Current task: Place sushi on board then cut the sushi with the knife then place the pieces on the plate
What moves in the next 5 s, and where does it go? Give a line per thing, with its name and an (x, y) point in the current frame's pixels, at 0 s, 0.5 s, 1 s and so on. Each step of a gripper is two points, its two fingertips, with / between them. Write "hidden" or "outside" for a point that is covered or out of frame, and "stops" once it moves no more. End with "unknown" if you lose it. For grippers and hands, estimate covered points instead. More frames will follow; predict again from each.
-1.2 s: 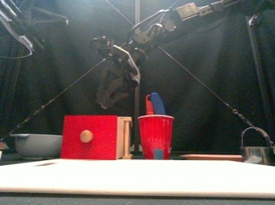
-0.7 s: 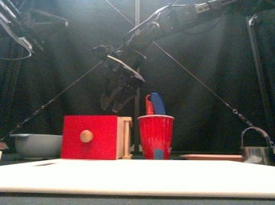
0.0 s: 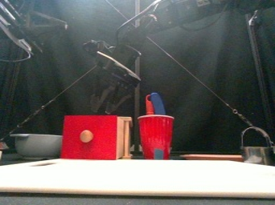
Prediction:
toy sushi roll: hidden hidden hidden (100, 126) (103, 100) (123, 66) (153, 90) (155, 120) (148, 132) (159, 149) (162, 152)
robot's right gripper: (92, 99)/(107, 103) (92, 103)/(107, 107) (93, 110)/(108, 113) (93, 109)/(105, 111) (89, 80)/(102, 84) (111, 32)/(121, 32) (151, 57)/(154, 50) (151, 97)/(151, 83) (145, 110)/(144, 93) (160, 131)/(154, 110) (145, 89)/(148, 80)

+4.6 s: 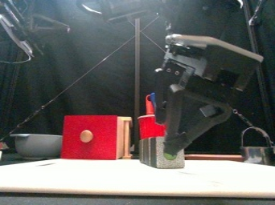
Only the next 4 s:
robot's left gripper: (60, 31)/(60, 31) (60, 32)/(60, 31) (60, 32)/(60, 32) (70, 42)/(70, 42) (73, 44)/(73, 44) (74, 47)/(74, 47) (69, 58)/(69, 58) (65, 65)/(65, 65) (65, 65)/(65, 65)
robot's right gripper: (159, 130)/(153, 109) (148, 75)/(152, 71) (178, 62)/(182, 68) (199, 63)/(202, 79) (201, 67)/(197, 77) (170, 87)/(168, 94) (151, 101)/(151, 106) (144, 102)/(144, 108) (144, 104)/(144, 108)

